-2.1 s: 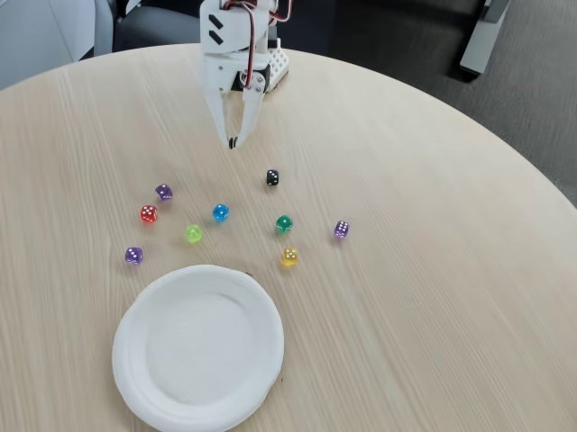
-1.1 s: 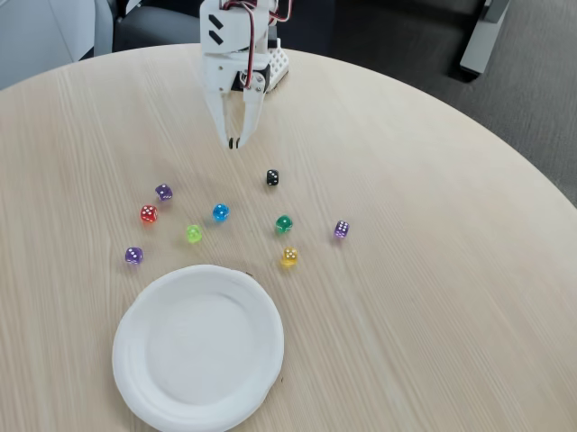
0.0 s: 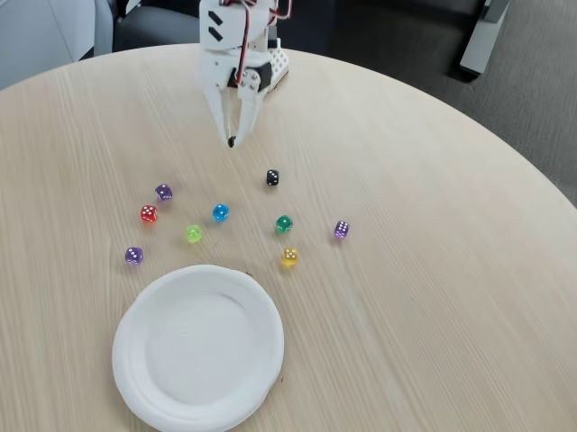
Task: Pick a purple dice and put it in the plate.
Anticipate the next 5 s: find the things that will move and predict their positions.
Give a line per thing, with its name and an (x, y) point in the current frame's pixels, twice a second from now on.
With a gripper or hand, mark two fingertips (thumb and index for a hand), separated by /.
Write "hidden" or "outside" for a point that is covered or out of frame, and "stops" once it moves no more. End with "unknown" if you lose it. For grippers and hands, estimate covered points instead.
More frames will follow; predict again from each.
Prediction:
gripper: (240, 145)/(240, 145) (237, 135)/(237, 135) (234, 168)/(234, 168) (282, 167)/(282, 167) (325, 174)/(325, 174) (333, 219)/(333, 219) (343, 224)/(343, 224) (357, 237)/(357, 237) (355, 240)/(347, 237) (356, 241)/(341, 234) (368, 235)/(349, 230)

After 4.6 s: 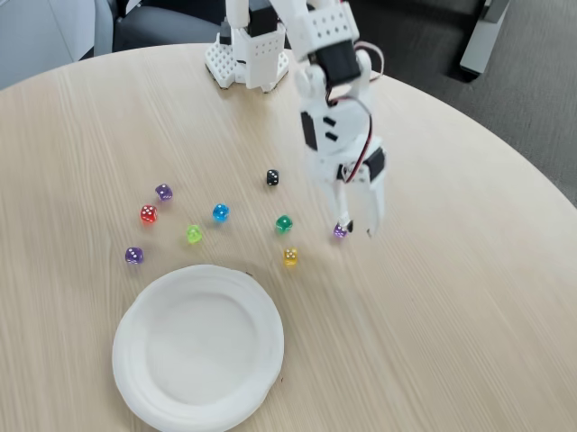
purple die: (341, 229) (341, 229) (341, 229) (341, 229) (341, 229) (341, 229) (341, 229) (340, 229) (334, 226) (327, 216) (346, 211)
gripper: (361, 239)/(346, 233) (368, 235)/(348, 229) (354, 226)/(332, 219) (347, 221)/(324, 211) (338, 224)/(317, 211) (334, 224)/(313, 210) (334, 224)/(314, 209) (344, 220)/(324, 206) (324, 228)/(308, 213) (324, 228)/(319, 223) (334, 231)/(330, 228)

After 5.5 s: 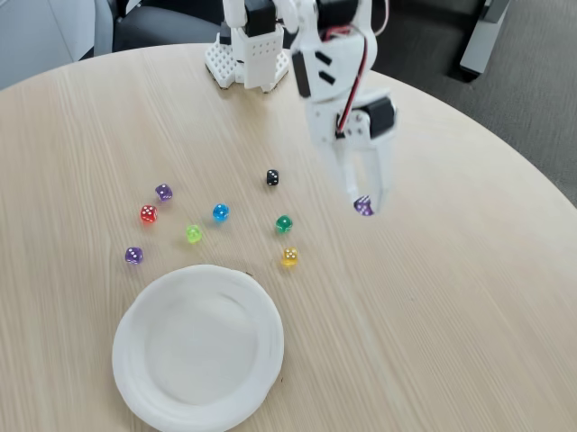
purple die: (364, 206) (370, 211) (376, 215) (382, 220) (409, 214) (313, 250) (197, 256) (146, 248) (165, 252) (203, 260) (198, 273)
human hand: outside outside outside outside outside outside (524, 428)/(484, 399) (516, 429)/(473, 404) (503, 430)/(457, 428) (483, 430)/(433, 428) (467, 430)/(418, 413)
gripper: (370, 214)/(365, 213) (380, 191)/(373, 192) (401, 171)/(394, 173) (387, 224)/(383, 222) (429, 218)/(424, 216) (321, 261)/(319, 257) (198, 266)/(199, 262) (96, 241)/(100, 237) (164, 260)/(167, 257) (196, 265)/(197, 262) (194, 278)/(194, 275)

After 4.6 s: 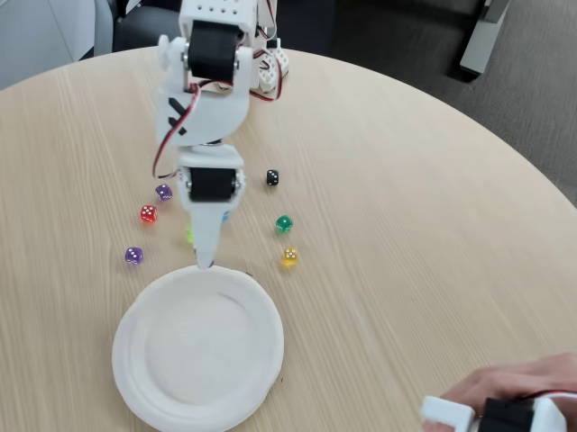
purple die: (206, 260) (196, 276) (198, 282) (199, 285) (211, 311) (232, 354) (239, 368) stops
human hand: (478, 430)/(426, 428) (464, 430)/(416, 409) (464, 430)/(417, 420) (463, 430)/(416, 427) (462, 430)/(413, 428) (463, 430)/(416, 428) outside outside outside outside outside
gripper: (199, 266)/(200, 262) (193, 280)/(192, 278) (194, 290)/(194, 287) (196, 294)/(196, 291) (197, 295)/(196, 290) (197, 293)/(196, 293) (198, 255)/(198, 255) (199, 151)/(199, 151) (203, 58)/(203, 58) (219, 132)/(219, 132) (226, 155)/(226, 155)

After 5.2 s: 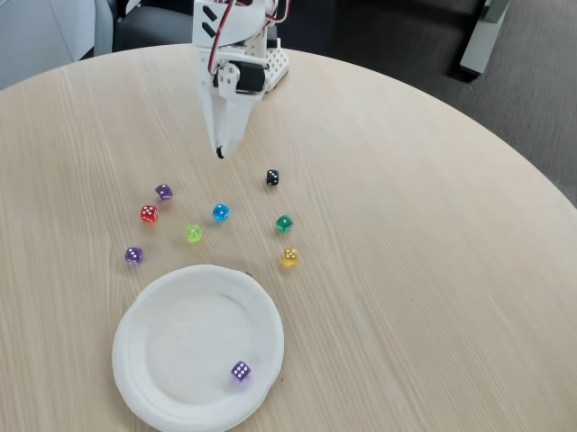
gripper: (227, 156)/(227, 156) (235, 145)/(235, 145) (237, 140)/(237, 140) stops

